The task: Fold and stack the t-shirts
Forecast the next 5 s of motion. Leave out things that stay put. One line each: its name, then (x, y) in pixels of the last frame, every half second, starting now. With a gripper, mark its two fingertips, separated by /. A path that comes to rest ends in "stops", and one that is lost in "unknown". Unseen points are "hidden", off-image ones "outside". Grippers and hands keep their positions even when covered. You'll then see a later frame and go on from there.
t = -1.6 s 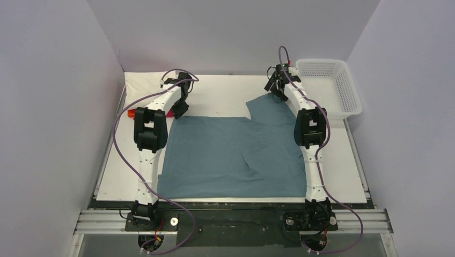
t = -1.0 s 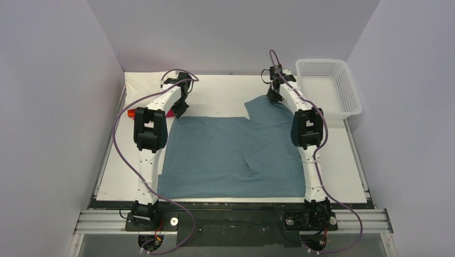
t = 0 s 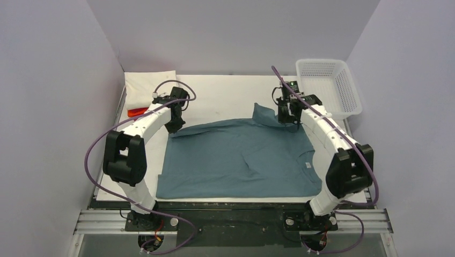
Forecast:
blue-grey t-shirt: (240, 157) (239, 164) (238, 170) stops
robot's left gripper: (174, 131)/(174, 131) (168, 140)/(168, 140) (166, 151)/(166, 151) (164, 163)/(167, 161) (156, 164)/(172, 153) (175, 167)/(191, 158) (172, 168)/(187, 158) (163, 168)/(179, 157) (165, 168)/(181, 157) stops
robot's right gripper: (280, 120)/(280, 120) (291, 140)/(291, 140) (298, 151)/(298, 151) (297, 164)/(297, 164) (292, 176)/(312, 181) (258, 162)/(274, 165) (255, 186)/(271, 187) (264, 171)/(282, 177) (258, 187)/(275, 189) (250, 187)/(267, 188) (257, 166)/(274, 171)

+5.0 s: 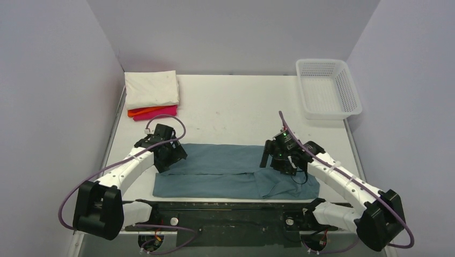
blue-grey t-shirt: (236, 172) (227, 159) (219, 146) (216, 142) (218, 142) (226, 142) (238, 139) (242, 138) (242, 140) (242, 146) (241, 131)
robot's left gripper: (169, 168)/(185, 158) (175, 171)/(191, 162) (184, 186)/(201, 177) (185, 175)/(203, 168) (187, 184)/(204, 178) (199, 190)/(216, 185) (203, 176)/(219, 172) (204, 198)/(216, 195) (216, 193)/(216, 193) (216, 203)/(216, 203) (219, 163)/(219, 163)
robot's right gripper: (260, 165)/(276, 171) (270, 169)/(287, 177) (239, 99)/(252, 107) (232, 75)/(246, 81) (225, 127)/(242, 129) (236, 132)/(251, 135) (260, 124)/(276, 129) (260, 191)/(276, 194) (263, 195)/(265, 195) (265, 202)/(265, 202) (262, 164)/(262, 164)

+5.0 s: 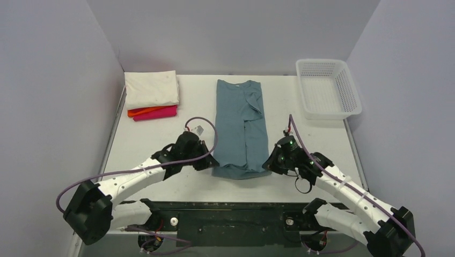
blue-grey t-shirt: (241, 131) (241, 126) (241, 122) (241, 121) (241, 121) (241, 121) (241, 123) (241, 140) (238, 155) (237, 150) (235, 148)
robot's left gripper: (219, 164)/(219, 164) (222, 133)/(222, 133) (217, 130)/(217, 130) (214, 130)/(222, 127) (205, 135)/(220, 129) (208, 160)/(217, 157) (218, 157)/(218, 157) (213, 176)/(213, 176) (205, 177)/(205, 177) (204, 143)/(204, 143) (204, 128)/(204, 128)
robot's right gripper: (262, 165)/(262, 165) (262, 134)/(262, 134) (262, 128)/(262, 128) (260, 124)/(267, 129) (263, 133)/(278, 142) (264, 156)/(273, 162) (265, 161)/(265, 161) (267, 178)/(267, 178) (267, 181)/(267, 181) (269, 154)/(269, 154) (265, 137)/(265, 137)

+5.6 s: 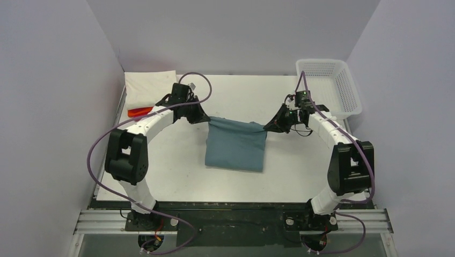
blue-grey t-shirt: (236, 145) (237, 142) (237, 142) (237, 143) (237, 141) (237, 141) (237, 141) (236, 140) (226, 129) (202, 101) (177, 79)
robot's left gripper: (209, 119)/(209, 119) (213, 116)/(216, 114) (210, 106)/(223, 101) (220, 122)/(233, 117) (213, 122)/(227, 117) (200, 112)/(217, 108) (206, 137)/(222, 134) (219, 136)/(221, 136) (207, 119)/(207, 119) (183, 82)/(183, 82) (166, 67)/(166, 67)
robot's right gripper: (265, 128)/(265, 128) (265, 123)/(267, 125) (259, 112)/(271, 122) (248, 119)/(259, 129) (250, 114)/(262, 123) (274, 120)/(289, 131) (291, 138)/(308, 150) (289, 146)/(308, 156) (289, 147)/(307, 156) (286, 151)/(304, 159) (285, 151)/(303, 159)

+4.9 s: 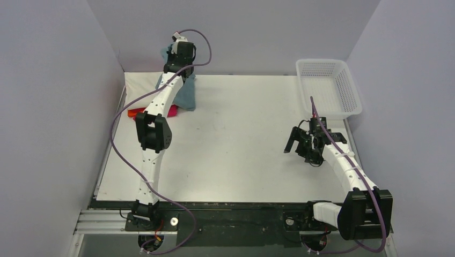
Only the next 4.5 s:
blue-grey t-shirt: (178, 80) (176, 77) (169, 68) (166, 72) (162, 76) (157, 80) (153, 82) (149, 84) stops
robot's left gripper: (167, 67)/(167, 67) (166, 62)/(166, 62) (160, 53)/(160, 53) (152, 55)/(152, 55) (145, 64)/(145, 64) (134, 69)/(134, 69) (128, 80)/(128, 80) (117, 87)/(129, 82) (126, 82)/(142, 71) (166, 143)/(181, 134)
robot's right gripper: (285, 151)/(303, 159) (285, 152)/(302, 160) (285, 152)/(302, 160) (285, 152)/(303, 160) (287, 155)/(306, 163) (289, 152)/(307, 161) (288, 152)/(307, 161) (289, 150)/(308, 159) (294, 143)/(313, 152) (296, 150)/(314, 160)

